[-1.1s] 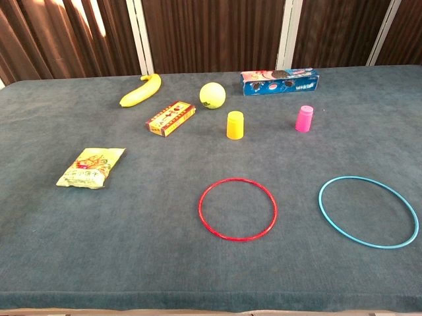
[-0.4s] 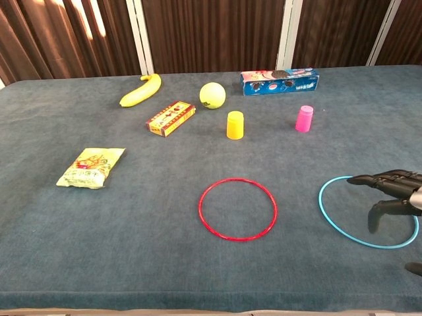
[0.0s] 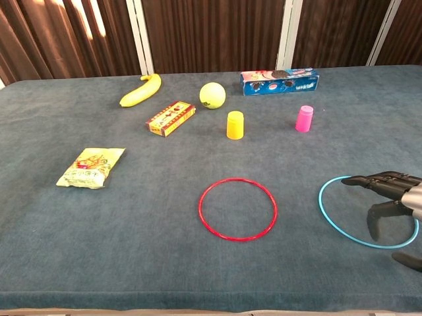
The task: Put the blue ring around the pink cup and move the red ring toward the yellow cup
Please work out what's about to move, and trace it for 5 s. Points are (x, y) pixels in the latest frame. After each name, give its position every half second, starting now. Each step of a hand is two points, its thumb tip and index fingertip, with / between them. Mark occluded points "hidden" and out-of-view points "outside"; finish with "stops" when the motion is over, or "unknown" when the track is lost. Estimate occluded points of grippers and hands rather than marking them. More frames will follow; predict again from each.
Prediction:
blue ring: (369, 212) (371, 213) (373, 215) (370, 217) (364, 209) (353, 174) (337, 107) (330, 70) (331, 88) (330, 111) (327, 124)
five-fingered robot hand: (393, 255)/(375, 239) (405, 254)/(395, 246) (404, 253)/(400, 248) (404, 253)/(399, 250) (402, 239)/(397, 235) (395, 181)/(390, 177) (375, 92)/(370, 88) (358, 54)/(354, 49) (353, 74)/(349, 70) (354, 108)/(339, 77) (359, 133)/(330, 80)

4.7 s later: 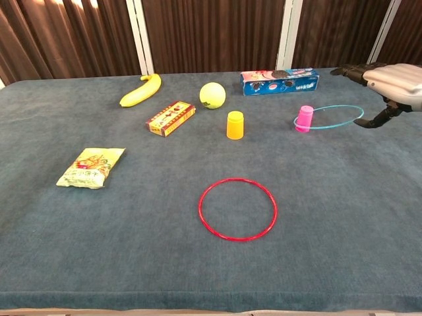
blue ring: (329, 117) (326, 128) stops
red ring: (237, 209) (237, 209) (237, 209) (237, 209) (237, 209) (237, 209) (236, 209) (234, 209) (230, 212) (221, 184) (221, 119)
five-fingered robot hand: (355, 121)/(332, 72) (363, 141)/(329, 85) (294, 252)/(261, 229) (277, 244)/(263, 230) (265, 237)/(263, 231) (263, 236)/(262, 231) (262, 235)/(260, 230) (261, 235)/(259, 230) (260, 234)/(257, 230) (251, 203)/(248, 198) (245, 136)/(241, 131)

